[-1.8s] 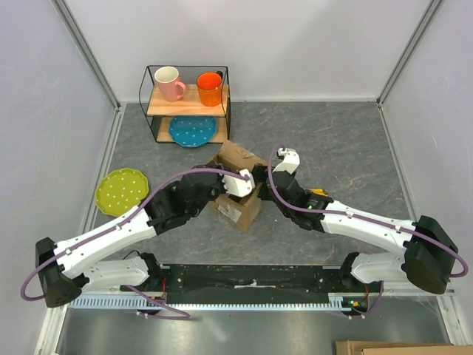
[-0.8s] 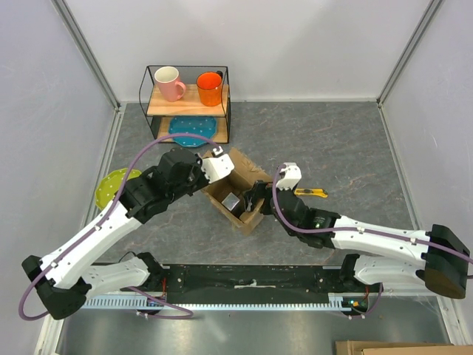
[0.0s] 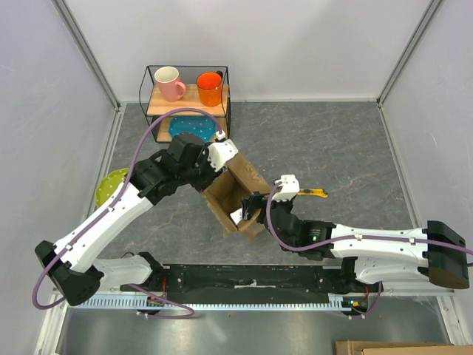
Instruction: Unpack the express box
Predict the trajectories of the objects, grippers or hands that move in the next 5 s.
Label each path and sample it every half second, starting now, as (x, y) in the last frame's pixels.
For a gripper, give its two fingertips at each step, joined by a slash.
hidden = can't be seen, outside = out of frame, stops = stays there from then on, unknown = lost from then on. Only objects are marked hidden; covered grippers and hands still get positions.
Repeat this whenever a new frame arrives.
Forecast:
brown cardboard box: (234, 195) (233, 197) (233, 198) (224, 192) (215, 188) (215, 197) (216, 204) stops
slim silver-gray carton: (239, 215) (238, 217) (239, 219) (230, 191) (214, 193) (213, 200) (216, 207) (217, 209) (216, 209) (216, 212) (216, 213)
robot's left gripper: (206, 167)/(214, 178) (208, 167)/(219, 184) (218, 179)/(218, 179) (209, 160)/(209, 160) (195, 162)/(195, 162) (199, 170)/(199, 170) (205, 180)/(205, 180) (205, 183)/(205, 183) (204, 181)/(204, 181) (201, 178)/(201, 178) (201, 178)/(201, 178)
robot's right gripper: (244, 198)/(269, 196) (242, 200)/(267, 197) (242, 203)/(268, 197) (256, 184)/(284, 175) (230, 210)/(247, 194) (218, 248)/(231, 223) (213, 248)/(215, 218) (216, 247)/(213, 218) (220, 254)/(217, 227) (224, 267)/(223, 240) (224, 254)/(229, 226)

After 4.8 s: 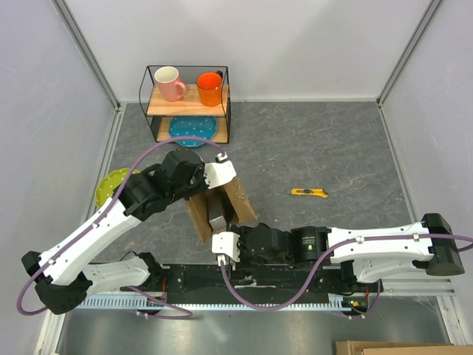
brown cardboard box: (217, 206) (215, 206) (214, 206) (215, 203) (217, 200) (220, 197) stops
robot's left gripper: (200, 177)/(200, 177) (201, 179)/(201, 179) (201, 180)/(201, 180) (198, 179)/(198, 179) (197, 180)/(197, 180) (205, 184)/(205, 184) (220, 188)/(220, 188) (220, 185)/(220, 185) (215, 141)/(218, 144) (215, 143)/(215, 143) (212, 155)/(212, 155)
robot's right gripper: (226, 266)/(228, 238) (219, 247)/(229, 222) (219, 231)/(226, 214) (202, 215)/(207, 210) (208, 228)/(230, 214) (209, 225)/(234, 213) (223, 216)/(247, 205) (229, 221)/(251, 210) (239, 228)/(261, 218) (231, 228)/(253, 217) (234, 237)/(253, 225)

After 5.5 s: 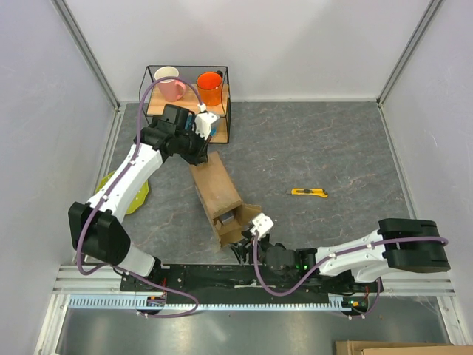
brown cardboard box: (220, 197) (220, 198) (220, 198) (218, 195) (217, 193) (217, 192) stops
robot's left gripper: (208, 160)/(208, 160) (207, 163)/(207, 163) (207, 165)/(207, 165) (208, 170)/(208, 170) (210, 175)/(210, 175) (211, 179)/(211, 179) (211, 179)/(211, 179) (211, 178)/(211, 178) (212, 182)/(212, 182) (195, 153)/(195, 153) (183, 145)/(183, 145)
robot's right gripper: (228, 243)/(241, 232) (225, 229)/(241, 218) (223, 229)/(239, 217) (212, 223)/(233, 209) (212, 224)/(231, 212) (216, 219)/(225, 213) (225, 222)/(228, 220) (213, 221)/(226, 212) (209, 213)/(225, 204) stops

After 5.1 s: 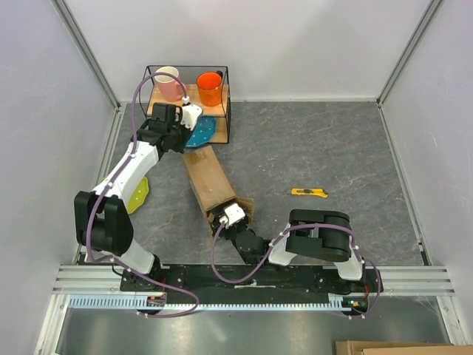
brown cardboard box: (214, 189) (219, 196) (220, 197) (218, 197) (220, 198) (219, 200) (217, 201) (211, 197) (196, 194) (195, 203) (195, 212)
slim silver-gray carton: hidden hidden hidden hidden hidden hidden hidden (260, 214) (273, 209) (274, 198) (274, 188)
robot's left gripper: (185, 142)/(185, 142) (199, 159)/(199, 159) (200, 162)/(200, 162) (199, 159)/(199, 159) (203, 160)/(203, 160) (219, 166)/(219, 166) (226, 180)/(226, 180) (224, 173)/(224, 173) (194, 161)/(194, 161) (200, 182)/(200, 182) (202, 170)/(208, 177)
robot's right gripper: (213, 215)/(229, 206) (218, 220)/(235, 209) (217, 223)/(237, 210) (211, 224)/(231, 211) (218, 222)/(227, 216) (218, 227)/(227, 220) (227, 231)/(236, 223) (249, 241)/(258, 233) (280, 228)/(290, 223) (286, 212)/(298, 210) (273, 200)/(283, 198)

